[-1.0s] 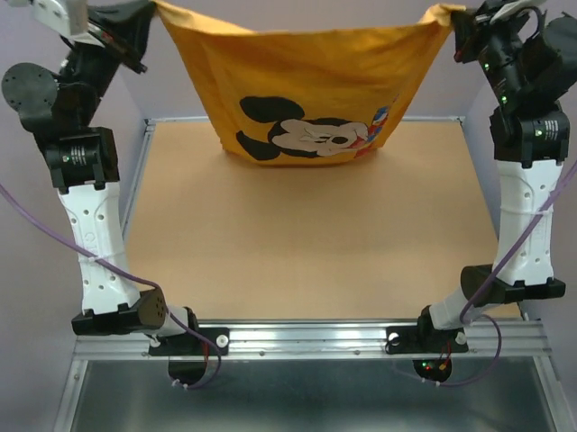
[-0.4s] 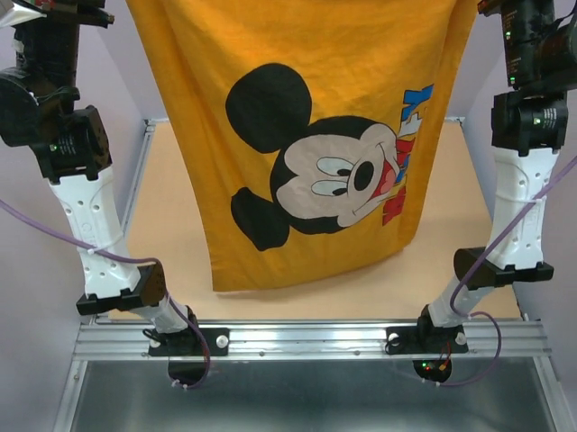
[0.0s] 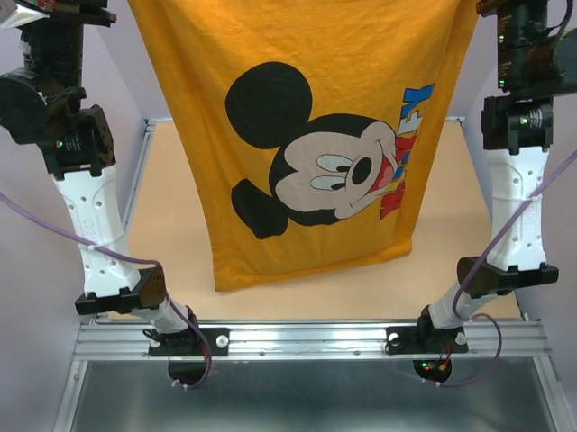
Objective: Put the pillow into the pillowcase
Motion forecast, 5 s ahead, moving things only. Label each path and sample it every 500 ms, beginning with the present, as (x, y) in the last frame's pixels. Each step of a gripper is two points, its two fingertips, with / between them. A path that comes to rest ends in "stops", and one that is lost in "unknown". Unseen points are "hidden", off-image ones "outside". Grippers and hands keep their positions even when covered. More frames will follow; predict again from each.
orange Mickey Mouse pillowcase: (304, 121) (291, 94) (295, 151) (299, 204) (320, 196) (326, 190) (318, 188) (279, 201) (255, 212) (267, 213) (289, 216)
robot's left gripper: outside outside (149, 91)/(149, 91) (217, 233)/(217, 233) (318, 254)/(318, 254) (306, 160)/(319, 186) (263, 158)/(275, 167) (206, 197)/(211, 199) (205, 158)/(227, 165) (208, 180)/(230, 185) (203, 194)/(225, 197)
robot's right gripper: outside outside (454, 91)/(454, 91) (409, 199)/(409, 199) (448, 151)/(448, 151) (433, 152)/(463, 144) (423, 186)/(445, 178) (364, 191)/(377, 184) (354, 150)/(379, 139) (287, 191)/(307, 172) (387, 192)/(406, 170)

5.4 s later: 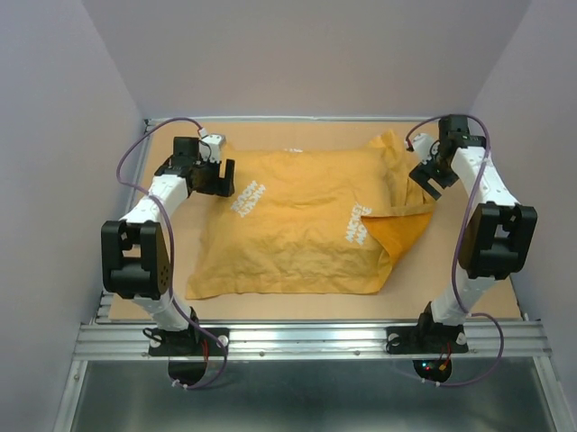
orange Mickey Mouse pillowcase: (308, 219) (300, 215) (286, 212) (295, 210) (298, 210) (297, 209) (292, 196) (279, 153) (275, 185) (298, 207) (300, 203)
robot's left gripper: (210, 186)/(234, 191) (228, 197)/(229, 197) (207, 190)/(207, 190) (192, 190)/(204, 189) (157, 202)/(183, 215) (165, 267)/(184, 283) (172, 237)/(172, 237) (137, 149)/(137, 149) (108, 115)/(108, 115) (165, 145)/(180, 145) (125, 125)/(156, 121)
robot's right gripper: (438, 197)/(459, 177) (414, 203)/(433, 186) (398, 234)/(404, 229) (445, 220)/(459, 207) (424, 255)/(435, 233) (415, 279)/(426, 257) (422, 248)/(422, 247) (455, 123)/(455, 123) (485, 78)/(485, 78) (412, 122)/(436, 116) (430, 123)/(462, 117)

